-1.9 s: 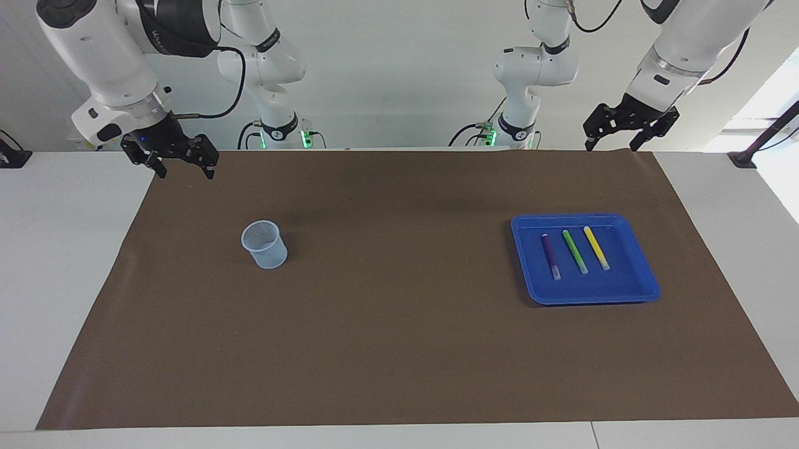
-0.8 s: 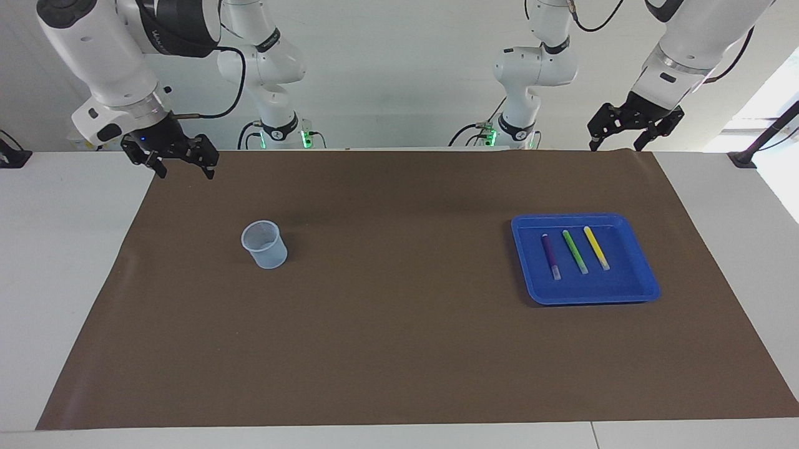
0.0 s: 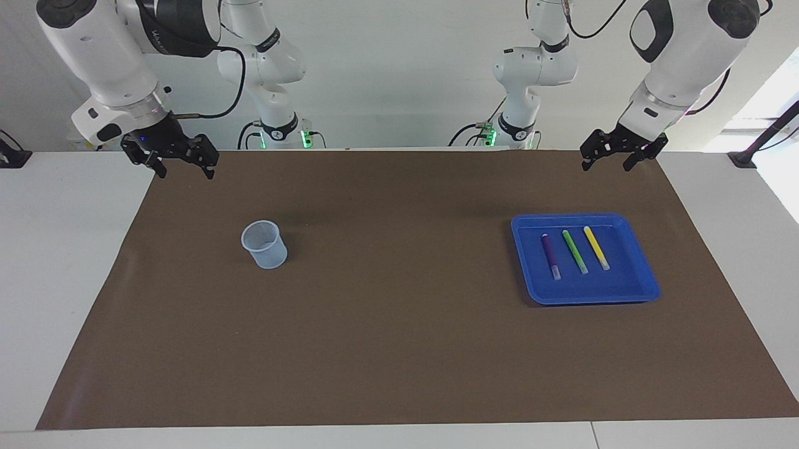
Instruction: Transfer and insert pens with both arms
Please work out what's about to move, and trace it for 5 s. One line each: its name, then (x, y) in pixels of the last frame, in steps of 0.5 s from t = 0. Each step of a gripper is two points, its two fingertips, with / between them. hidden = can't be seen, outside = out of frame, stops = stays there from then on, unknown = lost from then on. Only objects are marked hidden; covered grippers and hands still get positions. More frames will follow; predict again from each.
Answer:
robot's left gripper: (587, 167)/(625, 166) (593, 199)/(627, 200) (595, 217)/(628, 217) (595, 227)/(628, 227) (599, 236)/(632, 235) (605, 237)/(638, 236) (602, 239)/(635, 239) (591, 243)/(621, 243) (588, 247)/(615, 246) (588, 251)/(609, 250) (595, 252)/(600, 251)

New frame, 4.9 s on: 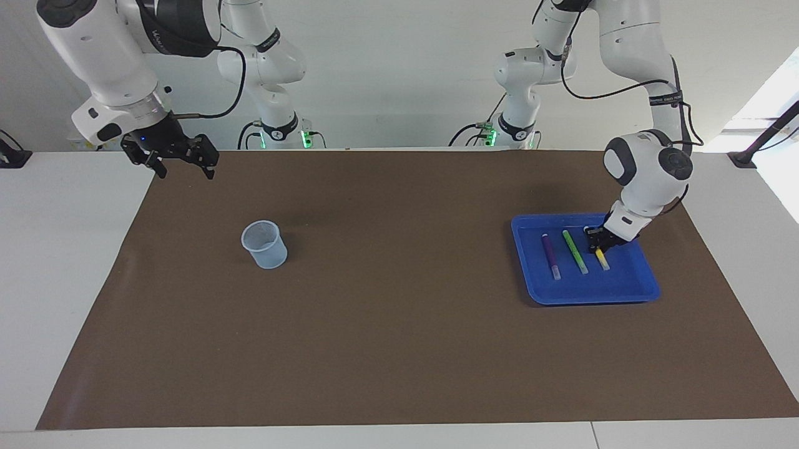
yellow pen: (597, 248) (598, 248) (607, 238) (557, 212) (482, 196) (421, 187) (386, 181) (376, 175) stops
robot's left gripper: (592, 252)/(603, 251) (595, 252)/(601, 252) (608, 243)/(614, 243) (557, 214)/(562, 212) (481, 200)/(483, 195) (407, 194)/(407, 188) (387, 188)/(385, 182) (376, 181)/(374, 175) stops
robot's right gripper: (165, 174)/(210, 175) (172, 175)/(216, 175) (209, 178)/(247, 169) (229, 176)/(262, 164) (254, 176)/(280, 161) (285, 176)/(307, 162) (328, 178)/(353, 164) (341, 180)/(361, 169) (347, 176)/(366, 166) (351, 173)/(367, 165) (359, 171)/(364, 168)

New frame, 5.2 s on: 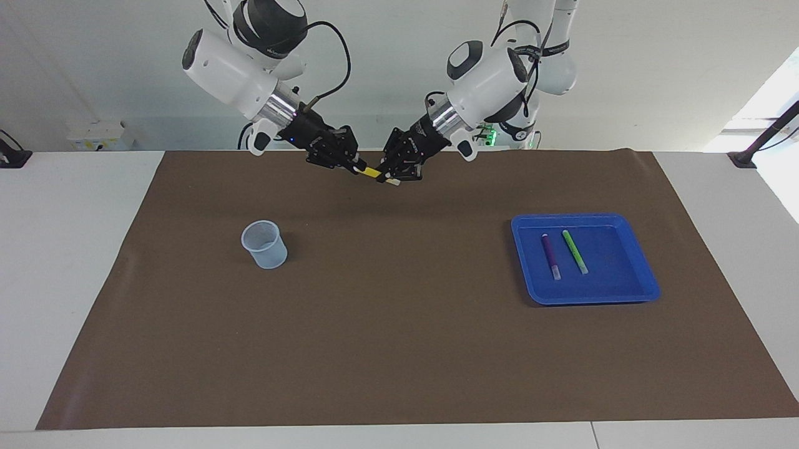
yellow pen: (376, 175) (376, 168) (335, 171) (272, 187) (229, 210) (242, 227) (251, 234) (260, 243) stops
robot's left gripper: (378, 180)/(376, 175) (384, 186)/(375, 161) (399, 194)/(386, 163) (430, 206)/(420, 176) (483, 213)/(482, 186) (524, 213)/(536, 191) (574, 221)/(601, 212) (572, 247)/(605, 244) (568, 259)/(595, 258) (566, 257)/(589, 256) (568, 254)/(584, 253)
robot's right gripper: (359, 171)/(365, 168) (361, 166)/(366, 163) (314, 164)/(321, 161) (221, 183)/(229, 180) (221, 207)/(229, 204) (231, 224)/(239, 222) (252, 232)/(259, 229) (237, 229)/(269, 220) (266, 216)/(301, 200) (308, 199)/(339, 184) (322, 193)/(350, 178)

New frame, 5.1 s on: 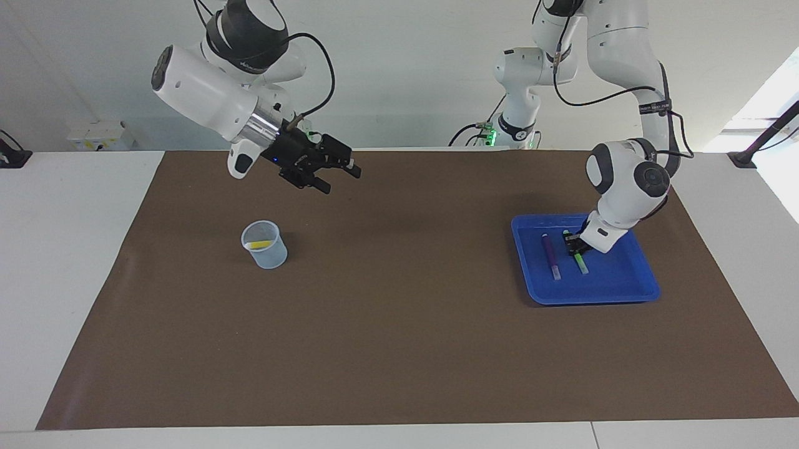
green pen: (576, 252) (579, 251) (577, 241) (514, 218) (447, 202) (425, 182) (408, 178) (409, 178) (408, 177) (392, 176) (350, 172)
robot's left gripper: (571, 254)/(581, 253) (576, 253)/(581, 252) (574, 244)/(579, 243) (512, 222)/(515, 218) (447, 208)/(448, 202) (424, 187)/(423, 181) (408, 183)/(407, 177) (410, 184)/(408, 178) (411, 183)/(409, 178) (417, 192)/(409, 165) (423, 196)/(411, 162)
robot's right gripper: (330, 190)/(358, 175) (338, 188)/(366, 176) (331, 189)/(357, 179) (342, 184)/(367, 173) (354, 181)/(379, 167) (354, 182)/(379, 168) (382, 176)/(408, 161) (391, 177)/(406, 168) (395, 177)/(400, 174) (374, 178)/(380, 175) (347, 172)/(353, 169)

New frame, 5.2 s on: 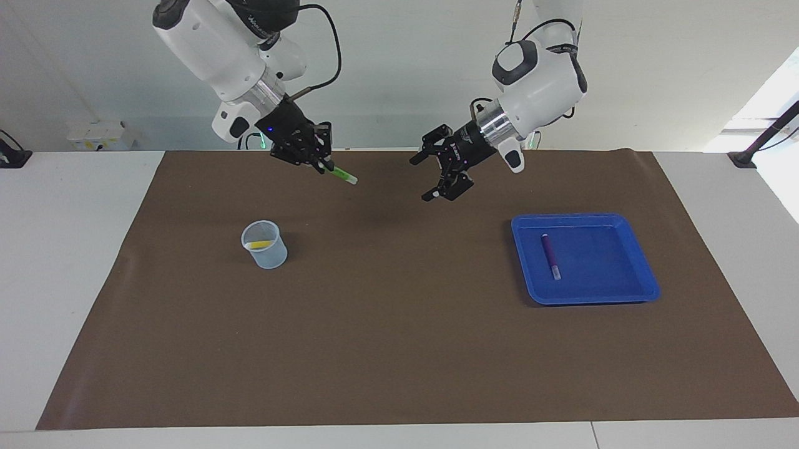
green pen: (336, 171) (272, 194) (248, 215) (254, 232) (261, 246) stops
robot's left gripper: (424, 198)/(412, 164) (426, 199)/(416, 167) (440, 206)/(434, 177) (483, 216)/(490, 194) (498, 223)/(517, 207) (517, 229)/(544, 220) (545, 236)/(577, 233) (545, 256)/(577, 254) (544, 266)/(572, 265) (546, 269)/(568, 267) (553, 269)/(559, 269)
robot's right gripper: (325, 170)/(332, 168) (265, 193)/(273, 190) (242, 219)/(250, 217) (248, 231)/(256, 228) (241, 229)/(264, 221) (275, 221)/(295, 211) (300, 213)/(321, 205) (318, 207)/(338, 197) (330, 205)/(350, 195) (344, 201)/(364, 193) (354, 196)/(373, 189)

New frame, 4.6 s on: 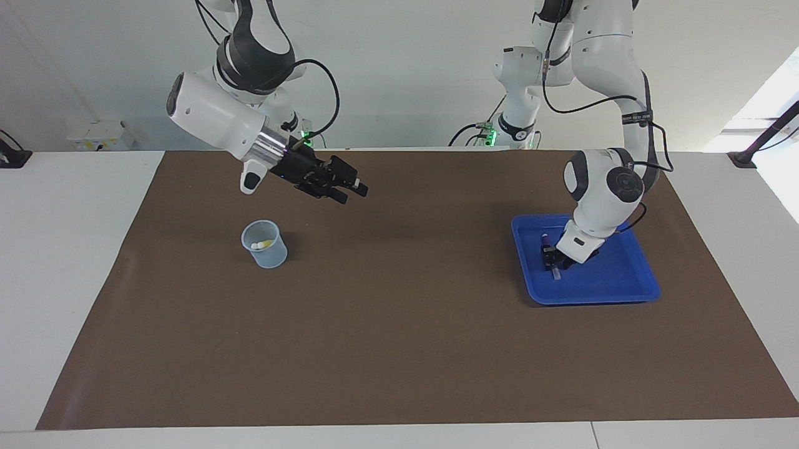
purple pen: (551, 257) (555, 251) (560, 231) (524, 208) (465, 200) (439, 195) (433, 187) (429, 181) stops
robot's left gripper: (547, 269)/(565, 268) (553, 269)/(559, 269) (565, 254)/(570, 253) (534, 219)/(538, 215) (476, 212)/(476, 206) (448, 201)/(446, 195) (444, 195)/(442, 189) (438, 189)/(436, 183) stops
robot's right gripper: (347, 200)/(366, 192) (354, 196)/(373, 189) (354, 196)/(374, 188) (366, 193)/(387, 186) (384, 182)/(406, 173) (407, 175)/(432, 164) (407, 186)/(424, 178) (409, 188)/(424, 182) (416, 184)/(430, 178) (416, 184)/(428, 179) (419, 184)/(424, 181)

